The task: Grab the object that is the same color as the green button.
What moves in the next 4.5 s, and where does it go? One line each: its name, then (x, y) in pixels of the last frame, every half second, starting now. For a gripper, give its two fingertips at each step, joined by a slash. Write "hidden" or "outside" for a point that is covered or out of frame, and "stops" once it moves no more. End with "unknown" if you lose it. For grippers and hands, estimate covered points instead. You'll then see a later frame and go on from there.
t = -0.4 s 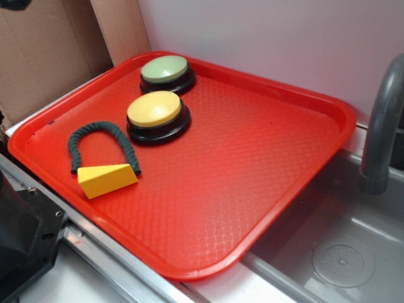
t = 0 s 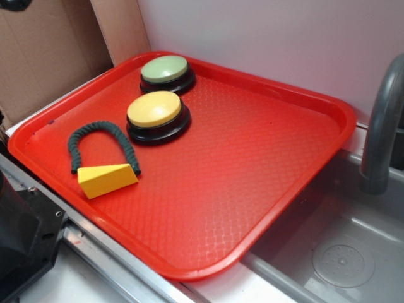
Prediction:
dark green rope: (103, 141) (103, 141) (103, 141) (103, 141) (103, 141) (103, 141) (101, 141) (95, 141) (91, 139) (91, 114)
robot's right gripper: outside/(19, 12) (4, 20)/(29, 29) (33, 47)/(55, 59) (51, 77)/(71, 91) (67, 106)/(87, 121) (74, 127)/(94, 140) (77, 130)/(94, 142) (78, 133)/(87, 138) (68, 129)/(75, 132) (64, 87)/(72, 89)

